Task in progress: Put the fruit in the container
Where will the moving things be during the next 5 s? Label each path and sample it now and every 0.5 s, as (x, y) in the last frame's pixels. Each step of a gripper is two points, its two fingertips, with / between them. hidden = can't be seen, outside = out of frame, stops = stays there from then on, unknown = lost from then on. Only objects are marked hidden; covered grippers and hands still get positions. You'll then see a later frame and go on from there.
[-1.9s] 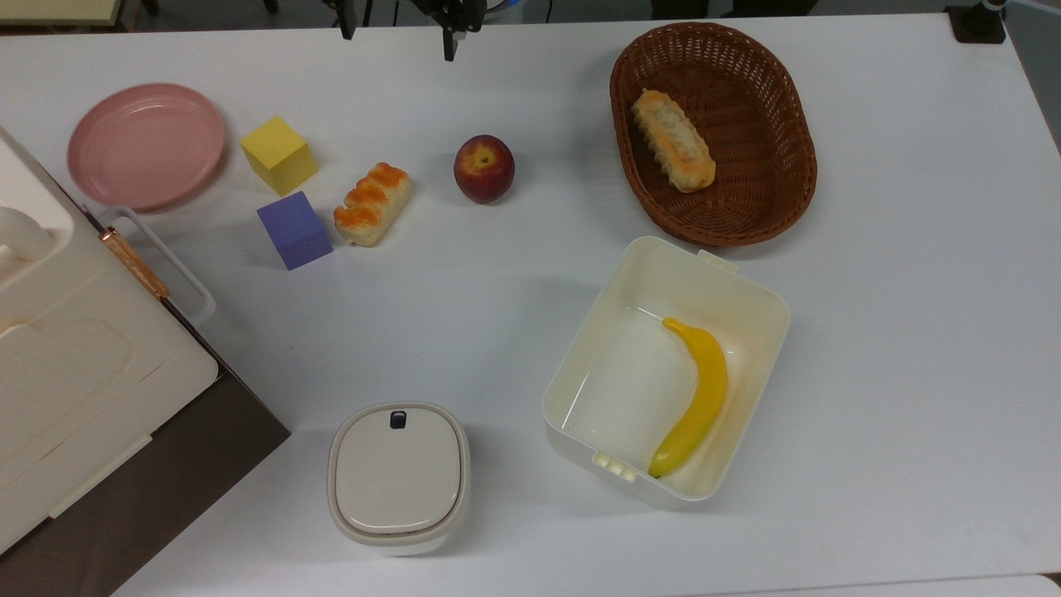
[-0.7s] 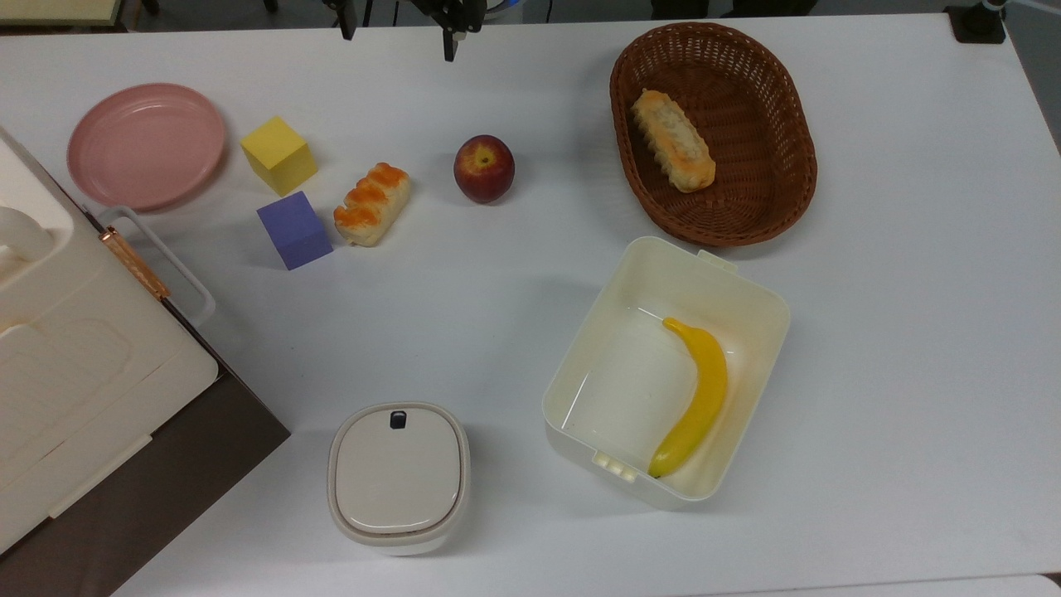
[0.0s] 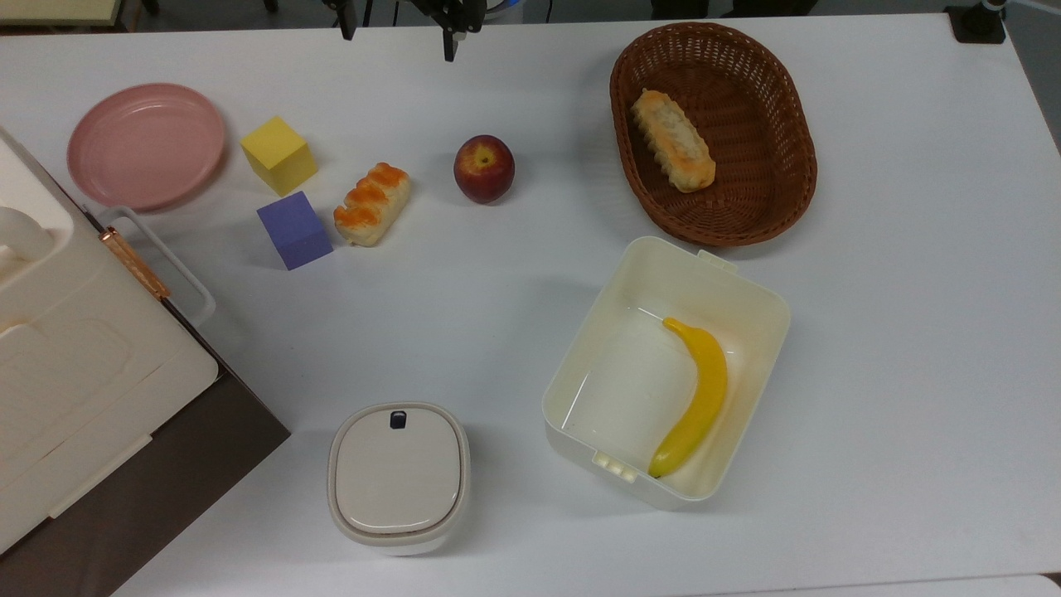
gripper: (355, 35)/(446, 55) (355, 35)/(446, 55) (356, 36)/(447, 56) (356, 36)/(447, 56) (336, 38)/(429, 53) (355, 58)/(445, 68) (425, 105)/(507, 107) (448, 134)/(522, 134) (466, 154)/(535, 152) stops

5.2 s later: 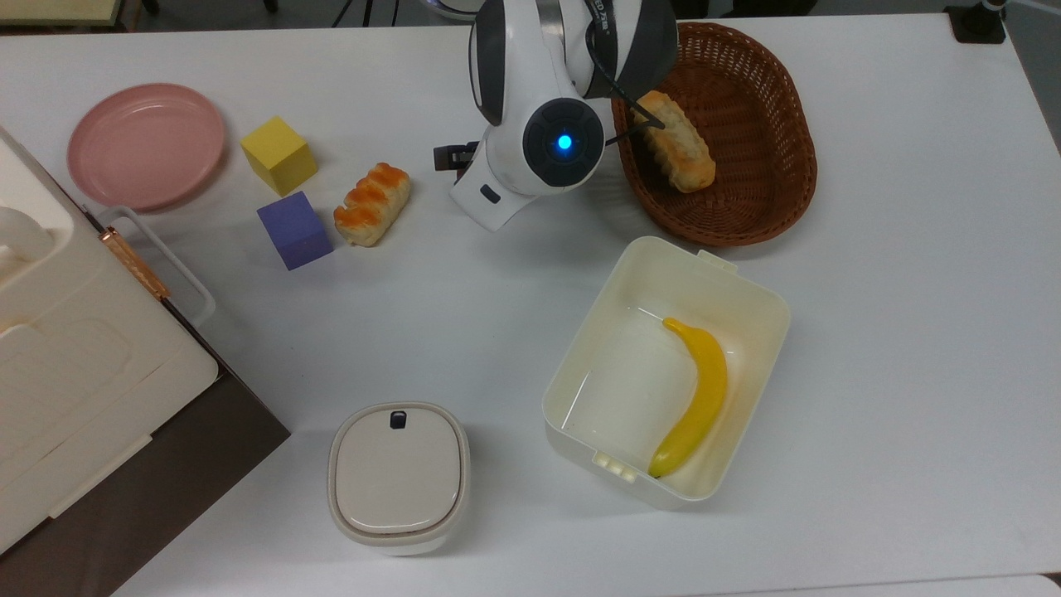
red apple: (484, 169) (484, 169) (484, 169) (487, 174) (492, 176) (502, 171) (563, 202) (597, 243) (622, 264) (674, 362) (645, 362)
yellow banana: (701, 396) (701, 396) (701, 396) (701, 396) (701, 396) (701, 396) (701, 396) (701, 396) (701, 396) (704, 387) (679, 395)
gripper: (464, 157)/(531, 154) (459, 157)/(525, 154) (452, 156)/(518, 152) (457, 161)/(522, 156) (464, 162)/(518, 159) (465, 155)/(527, 153) (527, 182)/(593, 184) (549, 227)/(619, 228) (583, 253)/(653, 250) (605, 256)/(684, 254) (558, 199)/(642, 207)

